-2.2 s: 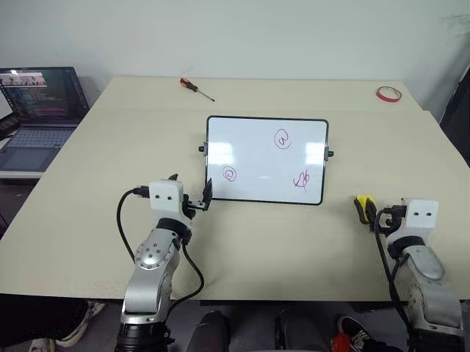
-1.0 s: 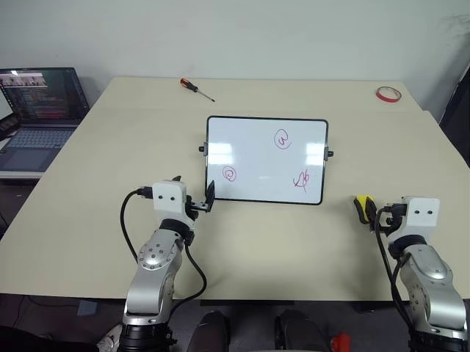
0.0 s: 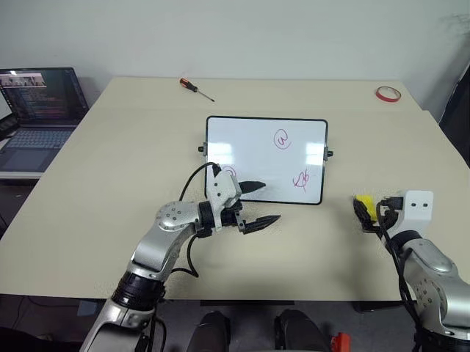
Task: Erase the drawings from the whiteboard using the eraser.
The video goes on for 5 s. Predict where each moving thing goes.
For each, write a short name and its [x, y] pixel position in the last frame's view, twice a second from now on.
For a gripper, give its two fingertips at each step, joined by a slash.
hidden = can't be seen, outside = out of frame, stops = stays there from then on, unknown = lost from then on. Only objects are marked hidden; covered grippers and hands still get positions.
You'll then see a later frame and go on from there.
yellow and black eraser: [365, 208] [365, 208] [366, 208] [367, 206] [368, 197] [368, 200] [371, 208] [373, 208] [375, 207] [368, 199] [349, 181]
left gripper: [266, 185]/[281, 216] [283, 185]/[294, 219] [286, 185]/[297, 219] [286, 184]/[297, 218] [278, 180]/[292, 212] [271, 172]/[289, 201] [279, 171]/[296, 204] [281, 172]/[297, 205] [282, 173]/[297, 206] [270, 176]/[289, 206] [252, 182]/[274, 206]
right gripper: [354, 199]/[388, 199] [346, 200]/[376, 198] [350, 200]/[376, 198] [356, 198]/[376, 197] [358, 188]/[378, 189] [357, 192]/[378, 191] [360, 200]/[381, 199] [363, 199]/[383, 198] [366, 198]/[384, 198] [357, 191]/[377, 191] [336, 173]/[358, 175]

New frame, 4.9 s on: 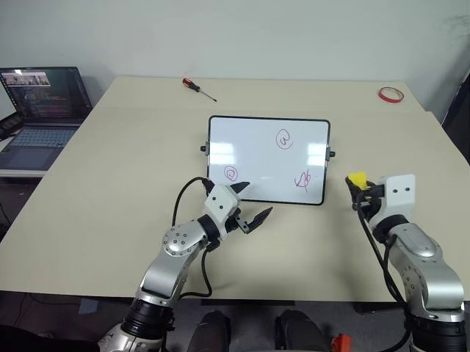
yellow and black eraser: [359, 186] [308, 161] [309, 178] [306, 175] [304, 175] [306, 191] [311, 195] [317, 198] [323, 201] [326, 193] [319, 171]
left gripper: [250, 183]/[272, 207] [256, 179]/[279, 203] [258, 177]/[280, 203] [258, 177]/[282, 202] [259, 177]/[282, 201] [259, 177]/[283, 202] [262, 177]/[285, 203] [263, 177]/[287, 204] [265, 177]/[288, 204] [260, 175]/[285, 199] [232, 172]/[259, 190]
right gripper: [347, 177]/[369, 180] [296, 154]/[317, 155] [297, 174]/[317, 173] [294, 172]/[314, 169] [292, 172]/[312, 169] [294, 190]/[313, 185] [300, 195]/[318, 189] [307, 199]/[324, 192] [315, 204]/[330, 195] [314, 191]/[334, 186] [305, 166]/[327, 164]

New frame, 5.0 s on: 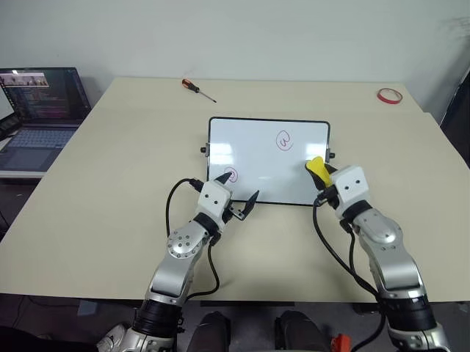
yellow and black eraser: [319, 171] [298, 128] [289, 136] [277, 145] [286, 131] [288, 132] [286, 136] [283, 143] [283, 155] [289, 161] [269, 159]
left gripper: [232, 172]/[259, 190] [236, 164]/[264, 183] [237, 163]/[264, 182] [239, 163]/[265, 182] [241, 164]/[268, 183] [243, 163]/[270, 183] [245, 163]/[272, 183] [245, 165]/[272, 184] [243, 165]/[270, 185] [226, 178]/[254, 195] [200, 194]/[231, 207]
right gripper: [305, 166]/[327, 164] [286, 123]/[306, 120] [278, 135]/[296, 130] [269, 147]/[285, 139] [276, 132]/[293, 126] [277, 132]/[296, 126] [275, 137]/[293, 130] [272, 144]/[290, 137] [271, 154]/[289, 148] [276, 159]/[295, 154] [255, 157]/[274, 151]

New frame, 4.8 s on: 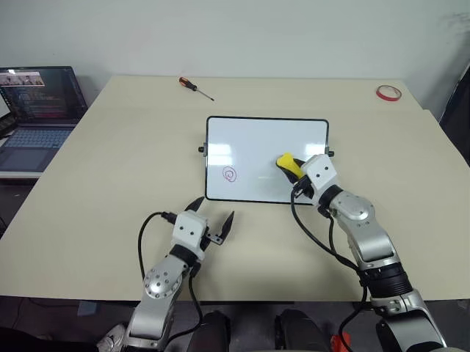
yellow and black eraser: [290, 166] [244, 152] [234, 155] [242, 155] [228, 175] [237, 149] [228, 174] [229, 163] [251, 157] [305, 153] [360, 150]
left gripper: [204, 197]/[234, 210] [196, 193]/[227, 204] [195, 194]/[227, 205] [195, 193]/[226, 205] [195, 195]/[226, 207] [197, 196]/[228, 208] [198, 195]/[228, 207] [198, 195]/[229, 207] [211, 191]/[240, 205] [245, 180]/[269, 202] [278, 170]/[297, 200]
right gripper: [277, 164]/[296, 158] [232, 152]/[250, 144] [227, 159]/[242, 149] [236, 160]/[250, 149] [223, 181]/[234, 168] [231, 154]/[243, 143] [224, 179]/[232, 166] [225, 169]/[235, 156] [245, 162]/[258, 150] [296, 156]/[313, 147] [347, 150]/[369, 144]

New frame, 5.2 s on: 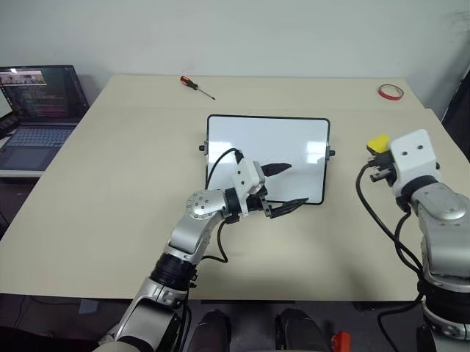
yellow and black eraser: [382, 148] [379, 184] [372, 200] [372, 202] [375, 201] [377, 199] [377, 199] [377, 199] [377, 199] [375, 198] [374, 197]
left gripper: [292, 166]/[308, 199] [309, 183]/[320, 216] [305, 188]/[315, 220] stops
right gripper: [368, 147]/[391, 142] [366, 177]/[388, 176] [359, 193]/[381, 191] [360, 196]/[381, 194] [361, 194]/[384, 192] [364, 193]/[386, 191] [365, 192]/[386, 191] [366, 191]/[387, 191] [366, 191]/[387, 191] [363, 191]/[385, 189] [363, 195]/[383, 189]

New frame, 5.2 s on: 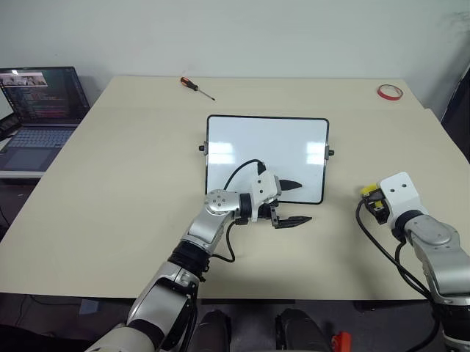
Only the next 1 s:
left gripper: [303, 186]/[312, 218] [289, 179]/[301, 211] [272, 171]/[287, 203]
right gripper: [363, 197]/[383, 189] [362, 194]/[393, 189] [362, 190]/[400, 191]

